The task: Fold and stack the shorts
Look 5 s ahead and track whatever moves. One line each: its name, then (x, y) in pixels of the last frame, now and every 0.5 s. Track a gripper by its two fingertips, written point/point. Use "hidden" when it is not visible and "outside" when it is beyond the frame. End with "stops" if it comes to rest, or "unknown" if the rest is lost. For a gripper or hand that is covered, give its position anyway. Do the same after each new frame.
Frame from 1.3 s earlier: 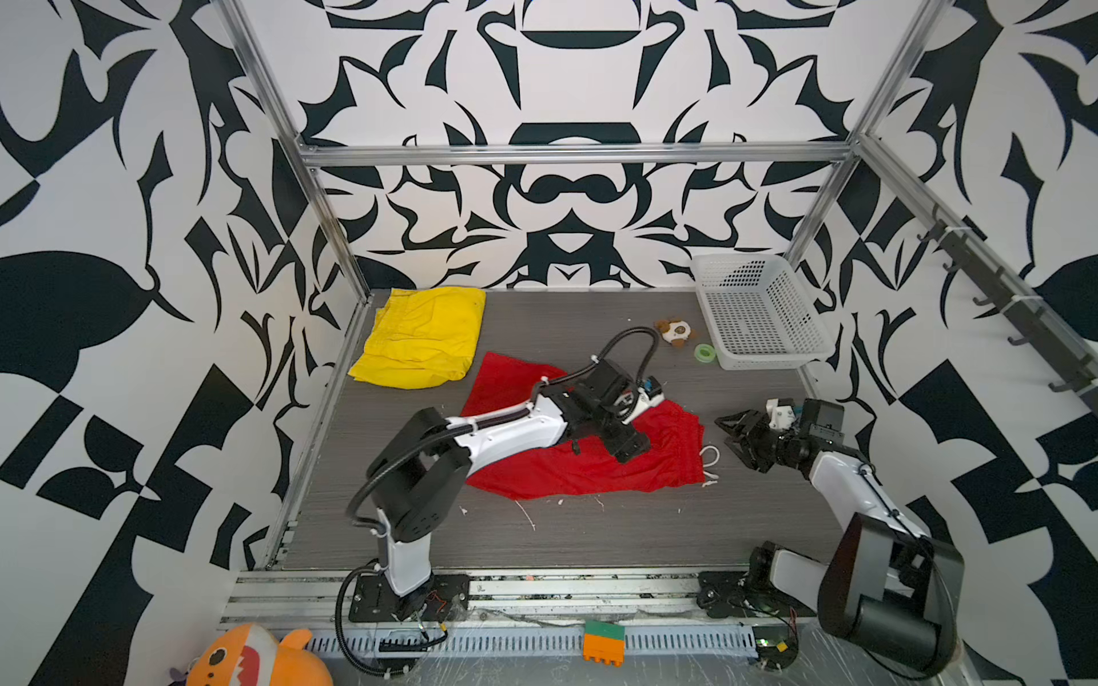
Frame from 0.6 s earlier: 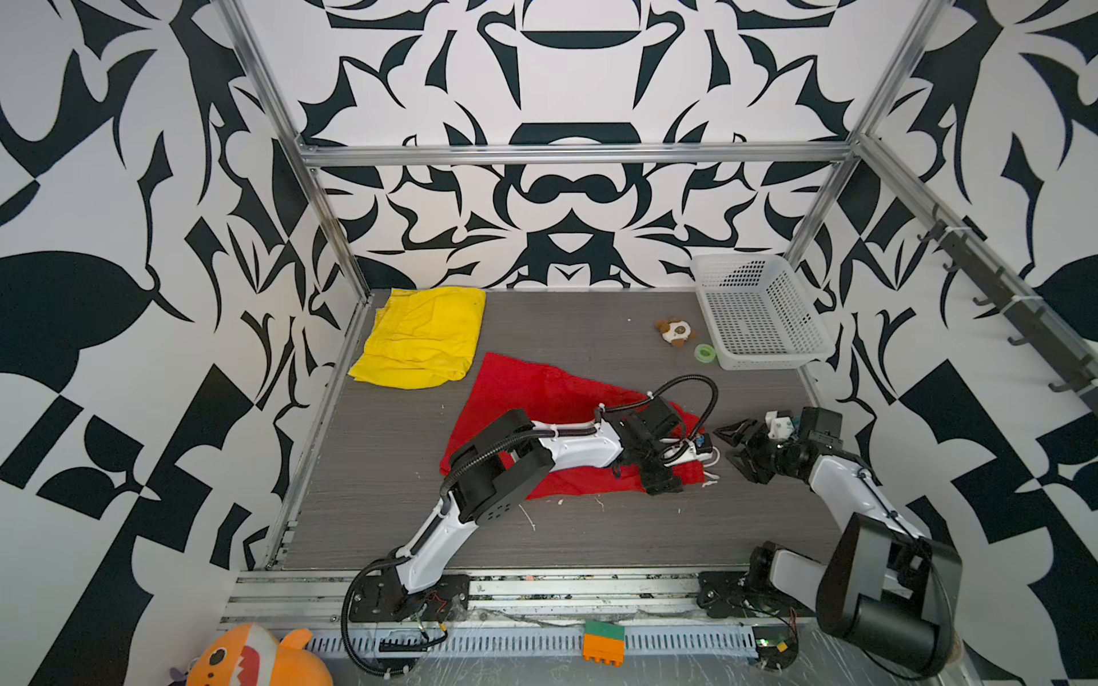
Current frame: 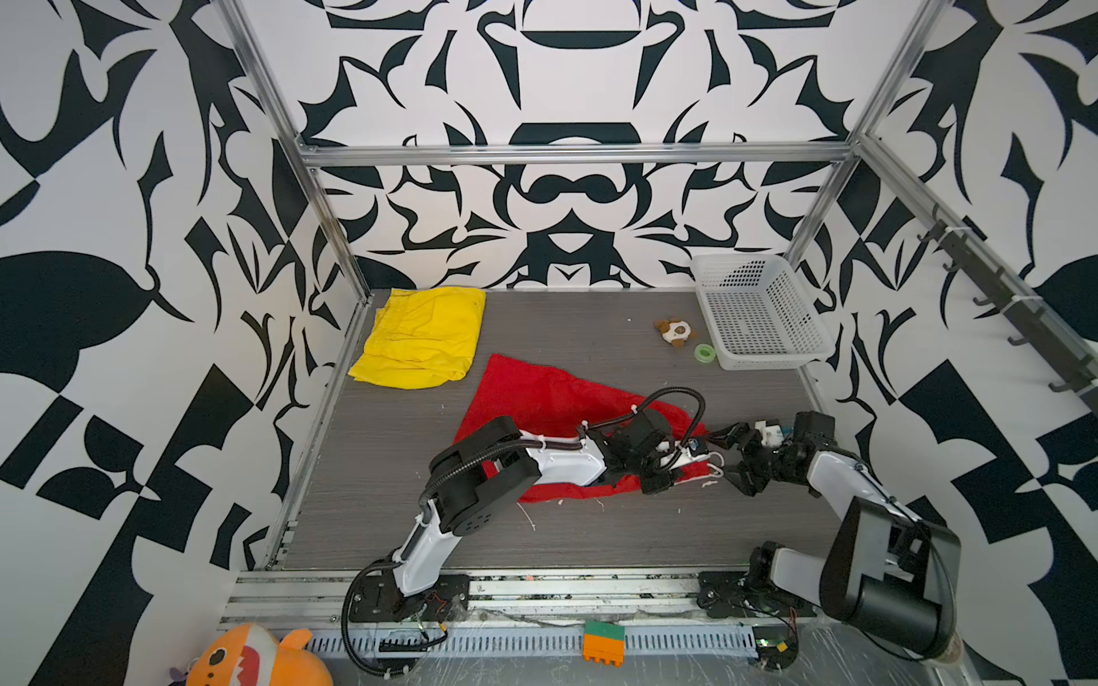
red shorts with white drawstring: (576, 432) (582, 434) (624, 430) (627, 424) (613, 426) (606, 428) (606, 429) (606, 429) (606, 429) (606, 428) (564, 389)
robot's left gripper: (681, 467)/(683, 475) (685, 456)/(692, 476) (603, 405)/(626, 417) (522, 433)/(544, 425) (533, 447)/(547, 439) (529, 443)/(543, 434) (506, 423)/(528, 405) (524, 438)/(543, 416) (547, 424)/(561, 402) (567, 424)/(574, 414) (552, 363)/(557, 362)
robot's right gripper: (705, 437)/(718, 469) (683, 442)/(688, 454) (720, 407)/(725, 411) (710, 376)/(717, 377) (648, 371)/(655, 369) (574, 401)/(594, 395) (562, 387)/(585, 386) (596, 419)/(603, 421) (589, 422)/(594, 424) (587, 421)/(592, 422) (620, 403)/(632, 408)

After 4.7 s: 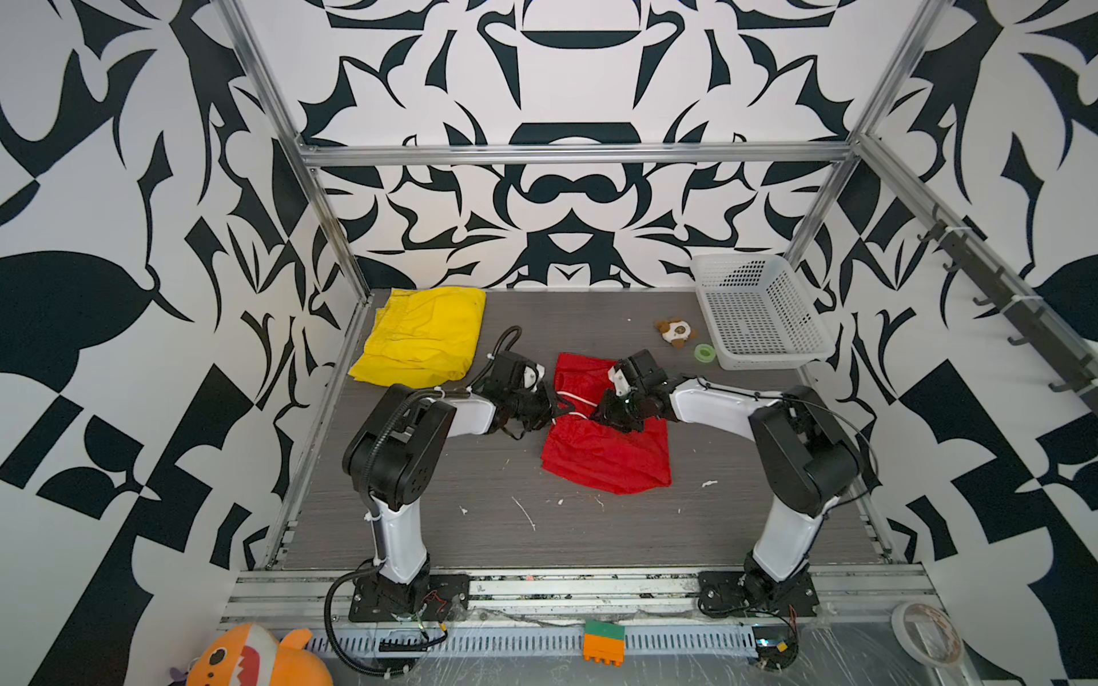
red shorts with white drawstring: (607, 425) (535, 365) (499, 341) (471, 325) (452, 315) (440, 308) (433, 312) (427, 318) (422, 322) stops
robot's left gripper: (569, 411)/(573, 408) (524, 337)/(529, 336) (492, 303)/(497, 305) (456, 290)/(462, 292) (439, 272)/(445, 273) (426, 271)/(432, 272) (414, 288)/(419, 288) (351, 297)/(389, 294) (378, 280)/(414, 271) (385, 334)/(420, 320) (380, 311)/(427, 302)
robot's right gripper: (589, 419)/(598, 423) (637, 419)/(650, 424) (647, 436)/(661, 441) (649, 438)/(663, 442) (647, 442)/(661, 447) (645, 441)/(659, 446) (642, 434)/(656, 439) (641, 431)/(655, 436) (638, 421)/(651, 426) (635, 418)/(652, 423) (678, 366)/(717, 374)

